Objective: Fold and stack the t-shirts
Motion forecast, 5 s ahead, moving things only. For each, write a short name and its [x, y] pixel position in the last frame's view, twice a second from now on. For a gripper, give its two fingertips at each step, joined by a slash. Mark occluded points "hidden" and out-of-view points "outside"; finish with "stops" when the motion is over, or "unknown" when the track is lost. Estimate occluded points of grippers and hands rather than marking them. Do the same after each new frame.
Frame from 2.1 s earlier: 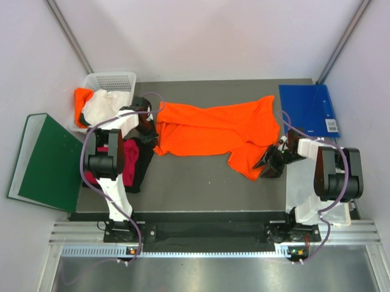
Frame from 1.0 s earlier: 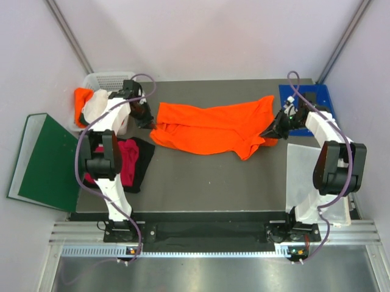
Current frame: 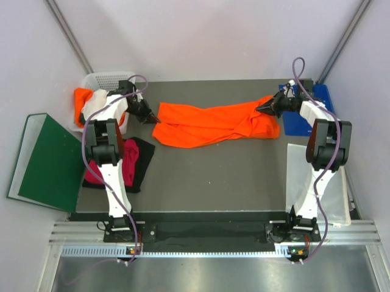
robot's left gripper: [160, 122]/[160, 122] [160, 121]/[160, 121] [154, 124]/[165, 112] [150, 124]/[161, 112] [150, 125]/[162, 113] [151, 125]/[162, 113] [151, 124]/[162, 113] [154, 119]/[165, 109] [156, 111]/[169, 103] [161, 111]/[169, 106] [168, 113]/[168, 113]
robot's right gripper: [256, 109]/[256, 109] [262, 99]/[262, 99] [261, 97]/[264, 104] [259, 91]/[267, 101] [250, 119]/[256, 127] [241, 121]/[242, 122] [239, 93]/[244, 98] [244, 106]/[256, 118] [254, 128]/[264, 143] [256, 128]/[263, 143] [261, 120]/[261, 120]

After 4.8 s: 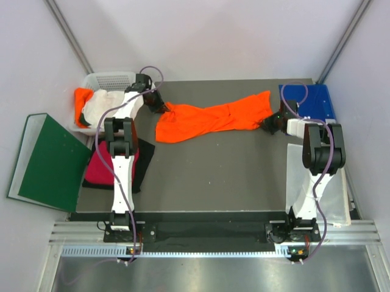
orange t-shirt: [215, 118] [217, 117] [222, 125] [222, 125] [222, 125] [222, 125] [224, 132] [235, 145] stops
robot's left gripper: [169, 112]/[169, 112] [171, 135]/[171, 135] [167, 164]/[185, 157] [165, 145]/[183, 140] [165, 140]/[183, 134] [161, 129]/[179, 120] [161, 138]/[179, 129] [170, 142]/[187, 134] [183, 134]/[199, 127] [195, 120]/[209, 114] [194, 130]/[208, 124]
robot's right gripper: [260, 125]/[260, 125] [259, 99]/[259, 99] [250, 92]/[256, 99] [248, 123]/[259, 135] [214, 162]/[226, 171] [207, 178]/[207, 178] [228, 189]/[228, 189] [255, 203]/[255, 203] [242, 149]/[261, 156] [244, 117]/[260, 125] [250, 112]/[253, 113]

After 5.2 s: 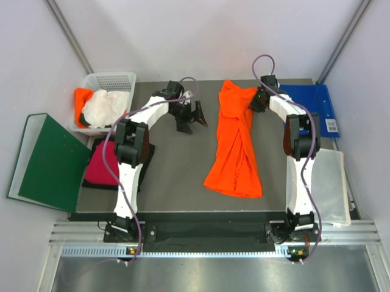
orange t-shirt: [235, 142] [237, 131] [237, 131] [237, 131] [235, 135] [233, 140] stops
robot's left gripper: [193, 133]/[207, 126] [192, 136]/[207, 129] [206, 170]/[217, 167] [217, 178]/[217, 178] [212, 181]/[212, 181] [195, 190]/[215, 189] [229, 172]/[244, 174] [243, 180]/[254, 185] [241, 189]/[252, 196] [243, 186]/[251, 192] [241, 183]/[249, 189]
robot's right gripper: [249, 108]/[251, 109] [237, 96]/[244, 100] [253, 104]/[264, 112] [263, 109]/[274, 118] [259, 132]/[270, 141] [257, 140]/[271, 149] [258, 146]/[273, 156] [267, 150]/[281, 163] [274, 150]/[286, 164] [274, 150]/[286, 165] [273, 153]/[284, 167]

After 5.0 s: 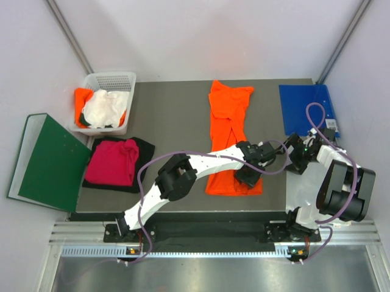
robot's left gripper: [241, 183]/[249, 189] [242, 183]/[248, 188] [243, 183]/[246, 185] [245, 180]/[247, 181] [245, 181]/[245, 181] [241, 180]/[256, 196] [243, 181]/[255, 198] [243, 180]/[251, 191] [246, 182]/[246, 182] [245, 175]/[245, 175] [230, 184]/[230, 184]

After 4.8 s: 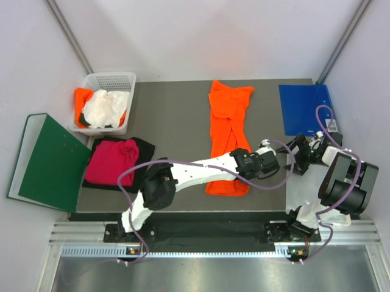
orange t-shirt: [230, 139] [229, 137] [229, 137] [229, 137] [229, 137] [229, 134] [229, 121] [229, 118] stops
robot's left gripper: [239, 175]/[239, 175] [224, 191]/[225, 192] [203, 159]/[225, 167] [198, 178]/[217, 177] [207, 188]/[219, 185] [213, 186]/[213, 186] [215, 147]/[215, 147] [218, 127]/[218, 127] [203, 120]/[215, 109] [204, 150]/[217, 141] [211, 144]/[213, 142]
robot's right gripper: [276, 152]/[285, 167] [276, 153]/[285, 167] [257, 158]/[272, 167] [249, 177]/[260, 187] [241, 185]/[249, 193] [243, 189]/[243, 189] [241, 146]/[241, 146] [237, 128]/[237, 128] [238, 112]/[253, 119] [243, 145]/[255, 155] [240, 147]/[241, 148]

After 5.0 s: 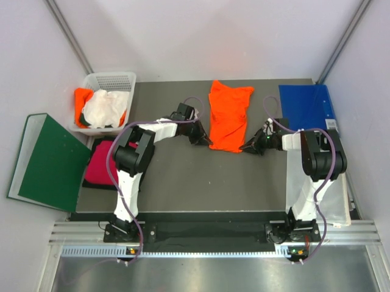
orange t-shirt: [229, 116] [229, 118] [226, 132] [227, 135] [227, 129] [227, 122] [227, 118] [227, 118] [227, 118] [227, 120] [223, 128]
robot's left gripper: [212, 143]/[212, 143] [208, 147]/[208, 147] [204, 163]/[204, 163] [214, 156]/[214, 156] [214, 117]/[214, 117] [212, 99]/[213, 96] [203, 110]/[208, 96] [200, 116]/[210, 105] [210, 125]/[220, 119] [215, 128]/[215, 128] [198, 138]/[213, 134]
robot's right gripper: [240, 149]/[240, 149] [245, 150]/[245, 150] [247, 164]/[247, 164] [247, 162]/[247, 162] [245, 121]/[245, 121] [242, 101]/[242, 101] [244, 95]/[255, 106] [244, 114]/[255, 126] [243, 115]/[254, 127] [242, 122]/[253, 133] [243, 125]/[256, 135]

